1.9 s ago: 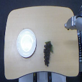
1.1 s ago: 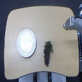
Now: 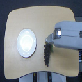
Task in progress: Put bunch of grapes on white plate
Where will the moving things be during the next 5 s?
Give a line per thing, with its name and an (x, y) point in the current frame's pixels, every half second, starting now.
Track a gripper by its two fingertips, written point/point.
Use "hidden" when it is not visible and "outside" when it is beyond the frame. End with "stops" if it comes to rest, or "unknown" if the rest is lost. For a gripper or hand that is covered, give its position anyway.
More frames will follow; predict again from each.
bunch of dark grapes: (48, 53) (48, 53) (48, 53) (48, 53) (48, 53) (48, 53) (48, 52) (48, 52) (48, 51) (48, 46) (46, 36)
robot gripper: (49, 44)/(59, 44) (43, 48)/(53, 49) (44, 49)/(53, 49) (45, 50)/(53, 50) (46, 51)/(52, 51) (46, 51)/(51, 51) (47, 51)/(50, 51) (47, 51)/(50, 51) (47, 49)/(49, 49) (46, 46)/(49, 46) (44, 34)/(47, 34)

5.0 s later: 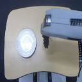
bunch of dark grapes: (46, 36) (37, 27) (31, 29) (29, 33) (28, 37) (27, 40) (28, 41) (28, 42) stops
robot gripper: (44, 34)/(47, 34) (35, 25)/(38, 25) (28, 27)/(32, 27) (27, 30)/(30, 30) (26, 34)/(29, 34) (25, 38)/(28, 38) (25, 39)/(29, 39) (24, 40)/(30, 41) (23, 43)/(31, 43) (19, 39)/(28, 39) (16, 35)/(26, 35)

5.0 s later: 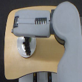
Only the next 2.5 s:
robot gripper: (16, 35)/(26, 35) (14, 26)/(26, 27) (25, 26)/(37, 27) (36, 26)/(48, 27) (53, 26)/(65, 27) (66, 24)/(79, 25)

